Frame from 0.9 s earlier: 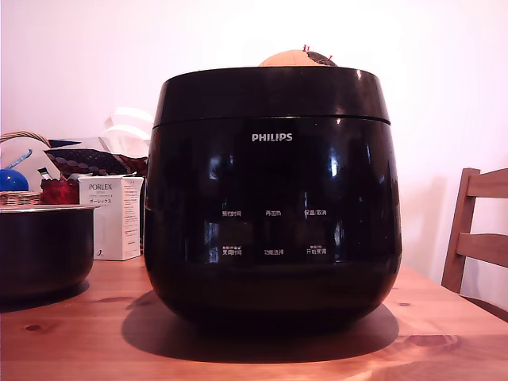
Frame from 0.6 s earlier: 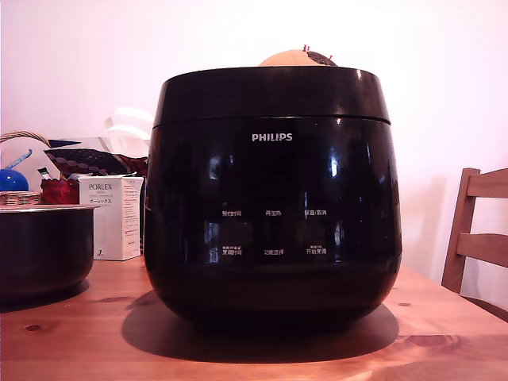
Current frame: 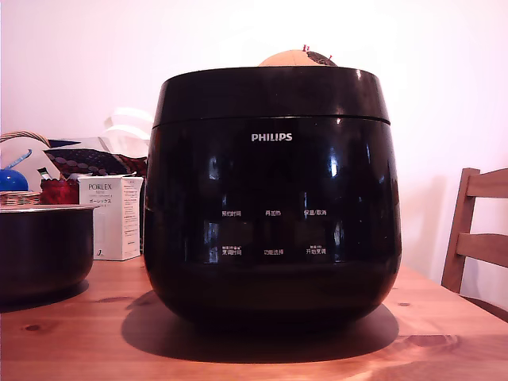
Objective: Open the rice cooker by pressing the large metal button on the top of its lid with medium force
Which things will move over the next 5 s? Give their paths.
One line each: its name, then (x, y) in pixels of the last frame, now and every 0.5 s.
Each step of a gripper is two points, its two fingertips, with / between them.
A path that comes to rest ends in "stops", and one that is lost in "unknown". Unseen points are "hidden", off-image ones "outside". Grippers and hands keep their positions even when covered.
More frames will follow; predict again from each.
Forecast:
black robot gripper: outside outside outside outside outside outside outside (278, 63)/(278, 56) (289, 73)/(288, 67) (281, 77)/(280, 71) (287, 78)/(285, 72)

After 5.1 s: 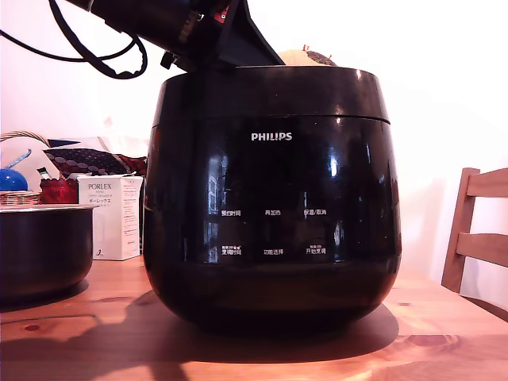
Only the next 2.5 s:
black rice cooker lid: (271, 94) (271, 89) (271, 83) (271, 76) (269, 56) (268, 57)
black robot gripper: (289, 79)/(287, 72) (272, 69)/(270, 63) (255, 60)/(253, 54) (242, 46)/(240, 40) outside outside

